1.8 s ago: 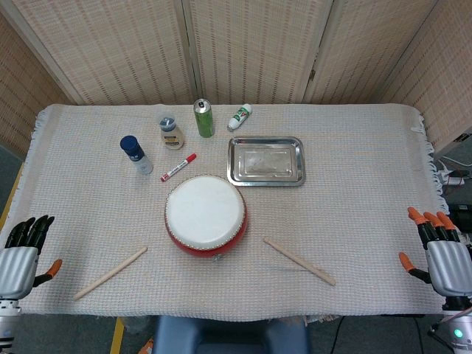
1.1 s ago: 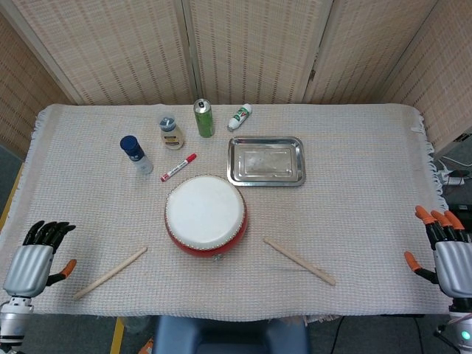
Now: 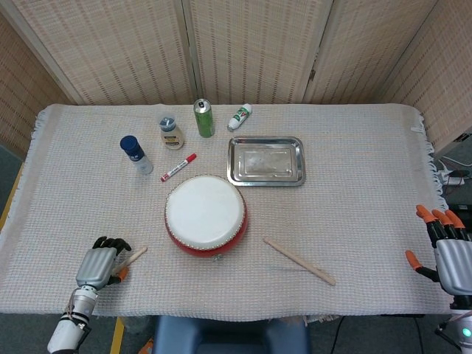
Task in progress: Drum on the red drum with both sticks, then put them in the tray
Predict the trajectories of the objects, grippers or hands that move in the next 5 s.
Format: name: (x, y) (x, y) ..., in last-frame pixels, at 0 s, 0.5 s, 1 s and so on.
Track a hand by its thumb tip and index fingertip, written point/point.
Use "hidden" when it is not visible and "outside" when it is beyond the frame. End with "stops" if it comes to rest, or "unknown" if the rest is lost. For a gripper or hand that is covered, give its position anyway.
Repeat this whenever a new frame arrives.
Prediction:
wooden drumstick: (111, 274) (111, 274) (111, 271) (112, 267) (109, 252) (99, 237) (89, 233) (84, 235) (84, 236) (86, 237) (88, 245)
left robot hand: (126, 268)/(131, 249) (126, 268)/(128, 254) (130, 268)/(131, 256) (132, 265)/(132, 255) (119, 248)/(120, 241) (94, 228)/(104, 228) (81, 223)/(98, 231) (87, 226)/(99, 240) (99, 228)/(104, 246) (105, 229)/(108, 250) (112, 233)/(110, 254)
right robot hand: (408, 251)/(418, 206) (407, 252)/(417, 206) (408, 252)/(418, 206) (408, 252)/(419, 206) (407, 252)/(418, 206) (407, 253)/(418, 207) (408, 252)/(419, 206) (411, 248)/(422, 201) (412, 245)/(423, 198) stops

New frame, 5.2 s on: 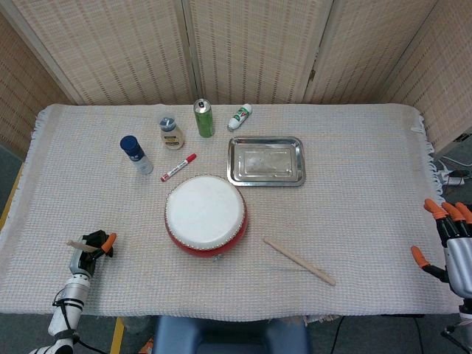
wooden drumstick: (88, 249) (94, 240) (98, 235) (92, 231) (82, 240) (87, 244) (88, 250) (86, 239) (83, 241) (94, 251) (94, 255)
left robot hand: (114, 235)/(111, 255) (117, 231)/(111, 253) (118, 235)/(109, 257) (112, 232)/(105, 256) (108, 233)/(98, 252) (112, 237)/(100, 253) (112, 240)/(101, 255) (100, 236)/(94, 249) (93, 235)/(88, 247) (104, 245)/(97, 254) (104, 249)/(96, 258)
right robot hand: (413, 248)/(426, 200) (415, 247)/(429, 199) (416, 246)/(430, 199) (415, 247)/(430, 199) (414, 247)/(429, 200) (414, 247)/(428, 200) (413, 248)/(427, 200) (410, 250)/(423, 203) (355, 264)/(352, 226) (309, 263)/(303, 237) (291, 262)/(285, 244)

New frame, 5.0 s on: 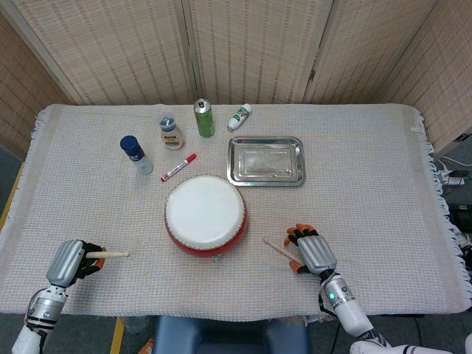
wooden drumstick: (299, 262) (298, 254) (299, 239) (303, 209) (320, 198) (319, 215) (327, 220) (334, 223) (338, 227) (330, 227) (316, 232)
right robot hand: (291, 262)/(285, 244) (287, 259)/(284, 250) (292, 243)/(289, 236) (301, 210)/(298, 205) (323, 192)/(308, 188) (314, 201)/(299, 198) (319, 216)/(309, 220) (319, 232)/(313, 236) (316, 237)/(315, 240) (315, 236)/(310, 244) (310, 236)/(308, 245)

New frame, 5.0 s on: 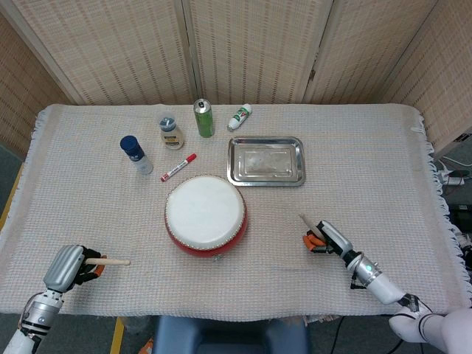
wooden drumstick: (92, 261) (105, 242) (123, 217) (136, 208) (137, 201) (146, 205) (150, 206) stops
wooden drumstick: (316, 232) (308, 220) (270, 199) (254, 190) (259, 194) (258, 190) (257, 193) (259, 192) (263, 196) (258, 187) (258, 195)
left robot hand: (105, 257)/(96, 265) (114, 237)/(104, 246) (128, 213)/(119, 221) (138, 205)/(130, 212) (139, 202)/(131, 207) (147, 206)/(139, 211) (150, 207)/(142, 212) stops
right robot hand: (310, 236)/(308, 245) (310, 222)/(313, 231) (272, 200)/(277, 209) (255, 191)/(262, 201) (262, 195)/(268, 204) (260, 192)/(266, 201) (259, 194)/(265, 203) (261, 194)/(267, 203) (264, 198)/(271, 206) (259, 189)/(265, 198) (260, 196)/(266, 205)

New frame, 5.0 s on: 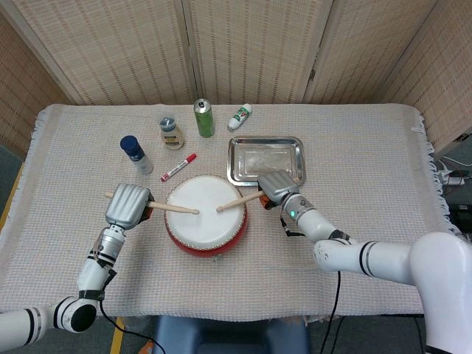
wooden drumstick: (152, 204) (148, 200) (136, 201) (129, 207) (128, 211) (127, 212) (121, 212) (120, 213) (132, 212) (158, 206) (175, 201)
wooden drumstick: (258, 195) (261, 195) (279, 200) (309, 206) (312, 201) (303, 179) (284, 168) (274, 162) (277, 148) stops
left robot hand: (153, 206)/(145, 210) (148, 203)/(140, 207) (137, 203)/(129, 207) (132, 209)/(123, 214) (131, 212)/(122, 217) (129, 213)/(120, 218) (123, 213)/(115, 218) (123, 211)/(114, 218) (135, 211)/(126, 217) (159, 207)/(151, 211) (176, 202)/(167, 206)
right robot hand: (260, 196)/(266, 205) (262, 197)/(269, 206) (281, 202)/(287, 211) (310, 208)/(317, 217) (313, 204)/(319, 212) (306, 181)/(310, 190) (290, 173)/(290, 170) (278, 175)/(275, 136) (271, 179)/(265, 138) (257, 206)/(243, 166) (232, 222)/(217, 184)

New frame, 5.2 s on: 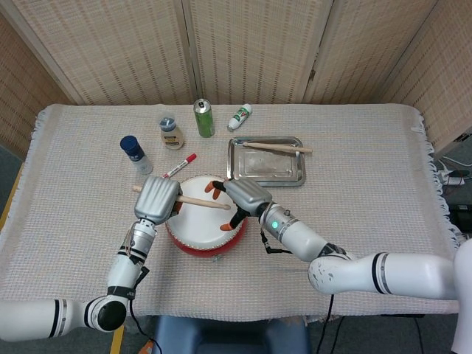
wooden drumstick: (181, 198) (187, 200) (190, 198) (194, 196) (199, 194) (212, 190) (243, 173) (273, 164) (277, 163) (270, 165) (268, 171)
left robot hand: (181, 201)/(173, 204) (187, 201)/(179, 205) (188, 201)/(181, 205) (186, 201)/(185, 193) (183, 203)/(190, 173) (180, 201)/(189, 156) (164, 195)/(169, 151) (156, 198)/(160, 154) (151, 201)/(154, 157) (147, 201)/(150, 157) (145, 201)/(147, 156)
right robot hand: (221, 228)/(206, 190) (209, 218)/(200, 195) (203, 207)/(201, 204) (204, 203)/(205, 209) (208, 201)/(211, 209) (221, 195)/(223, 203) (255, 182)/(258, 190) (285, 170)/(287, 178) (288, 169)/(291, 176) (281, 171)/(281, 168) (280, 178)/(274, 140)

